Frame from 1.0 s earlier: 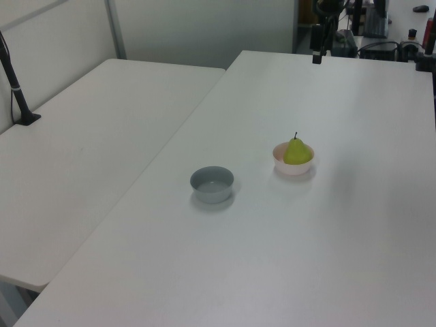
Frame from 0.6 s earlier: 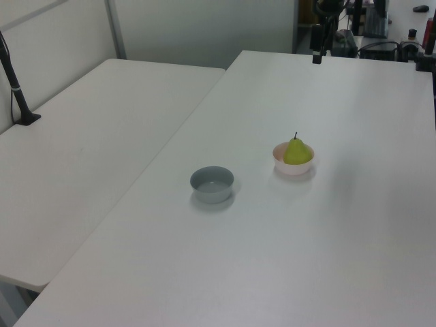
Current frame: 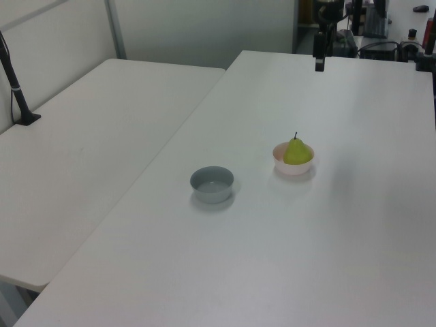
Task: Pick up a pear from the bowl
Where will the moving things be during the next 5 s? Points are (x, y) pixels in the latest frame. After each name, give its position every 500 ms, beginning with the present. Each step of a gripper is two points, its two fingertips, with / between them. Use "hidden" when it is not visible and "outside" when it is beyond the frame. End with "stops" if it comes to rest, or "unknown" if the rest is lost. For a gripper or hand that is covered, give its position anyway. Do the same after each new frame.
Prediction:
green pear: (297, 153) (297, 153) (297, 153) (297, 153) (297, 153) (297, 153) (297, 153) (296, 151) (295, 136) (294, 103) (296, 105)
gripper: (328, 56)/(319, 70) (319, 78)/(316, 92) (308, 102)/(309, 117) (306, 119)/(309, 135) (301, 131)/(304, 148) (296, 140)/(299, 157) (296, 145)/(300, 160) (295, 147)/(298, 159) (296, 130)/(299, 142) (293, 97)/(293, 108) (300, 98)/(298, 108)

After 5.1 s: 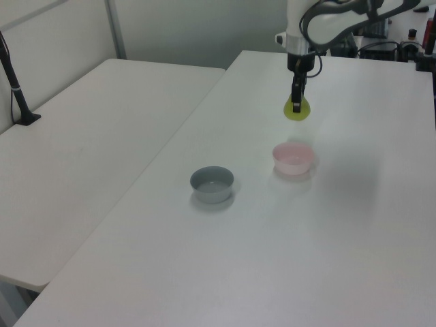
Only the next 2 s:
green pear: (297, 107) (294, 117) (292, 120) stops
gripper: (300, 102)/(297, 112) (298, 110)/(295, 120) (296, 100)/(291, 114) (297, 83)/(289, 97) (319, 66)/(309, 80)

